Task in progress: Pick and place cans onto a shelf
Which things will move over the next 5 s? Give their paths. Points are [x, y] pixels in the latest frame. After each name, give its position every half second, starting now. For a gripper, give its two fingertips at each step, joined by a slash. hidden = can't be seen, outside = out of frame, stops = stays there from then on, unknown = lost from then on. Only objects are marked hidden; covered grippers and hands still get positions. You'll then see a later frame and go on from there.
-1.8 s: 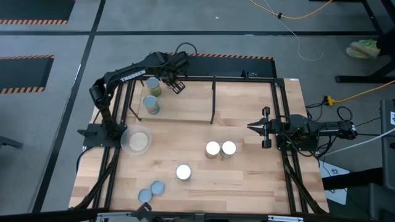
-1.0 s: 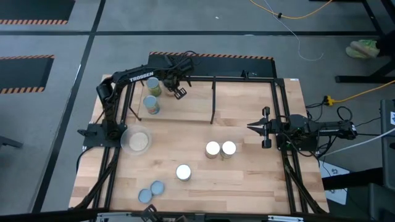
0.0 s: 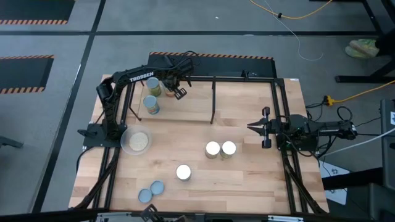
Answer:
robot's left gripper: [172, 87]/[172, 87] [173, 88]/[173, 88] [173, 88]/[174, 89] [172, 88]/[174, 90] [177, 83]/[179, 86] [192, 89]/[193, 93] [186, 131]/[187, 135] [178, 156]/[179, 160] [181, 165]/[183, 169] stops
robot's right gripper: [247, 127]/[247, 125] [247, 127]/[247, 125] [247, 127]/[247, 125] [247, 127]/[247, 125] [247, 127]/[247, 125] [247, 127]/[247, 125] [247, 127]/[247, 125] [253, 121]/[253, 119] [260, 116]/[259, 110] [244, 118]/[244, 110] [224, 132]/[223, 124]

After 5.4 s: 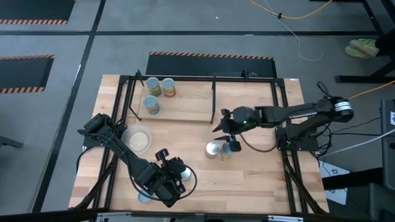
orange-label can: [212, 150] [212, 150] [212, 150] [211, 150] [208, 145] [198, 119] [188, 92] [187, 88] [188, 90] stops
robot's right gripper: [215, 140]/[213, 132] [211, 144]/[210, 138] [211, 147]/[209, 140] [210, 144]/[210, 142] [207, 142]/[207, 142] [196, 119]/[196, 119] [188, 80]/[188, 80] stops

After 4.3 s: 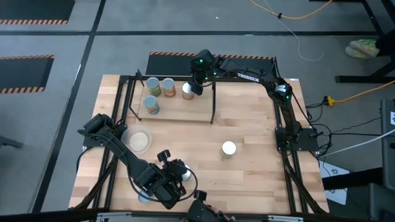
yellow-green-label can: [228, 150] [228, 150] [228, 150] [228, 150] [228, 150] [228, 150] [228, 150] [228, 150] [228, 150] [223, 147] [216, 143]
robot's right gripper: [189, 82]/[189, 82] [189, 82]/[189, 81] [189, 82]/[189, 81] [189, 75]/[190, 74] [209, 83]/[209, 82] [229, 120]/[229, 119] [236, 147]/[236, 146] [232, 148]/[231, 144] [228, 144]/[228, 138] [228, 146]/[227, 142] [228, 145]/[228, 145]

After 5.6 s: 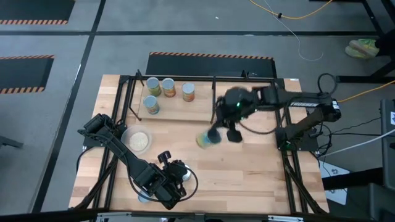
yellow-green-label can: [209, 138] [206, 103] [204, 84] [203, 89] [203, 92] [203, 94] stops
robot's right gripper: [213, 128]/[213, 128] [211, 81]/[211, 81] [209, 76]/[209, 76] [206, 83]/[206, 83] [205, 84]/[205, 84] [205, 87]/[205, 87] [204, 86]/[204, 86] [204, 86]/[204, 85] [204, 84]/[205, 82] [224, 87]/[224, 84] [233, 118]/[233, 116]

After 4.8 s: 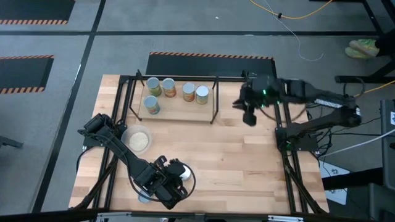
blue-and-white-label can: [183, 173] hidden hidden hidden hidden hidden hidden hidden [170, 107] stops
robot's left gripper: [181, 174]/[183, 177] [181, 166]/[183, 168] [181, 160]/[183, 163] [179, 164]/[181, 167] [178, 166]/[180, 168] [180, 166]/[180, 166] [183, 148]/[183, 148] [179, 117]/[179, 117] [172, 99]/[172, 99] stops
robot's right gripper: [233, 107]/[233, 104] [229, 128]/[229, 125] stops

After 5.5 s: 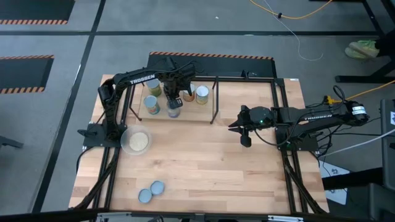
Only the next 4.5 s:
robot's left gripper: [173, 98]/[173, 99] [172, 98]/[173, 100] [173, 100]/[174, 103] [175, 103]/[176, 106] [171, 99]/[172, 101] [170, 99]/[171, 102] [170, 131]/[171, 134] [165, 171]/[167, 174] [156, 184]/[159, 189] [155, 180]/[158, 185]

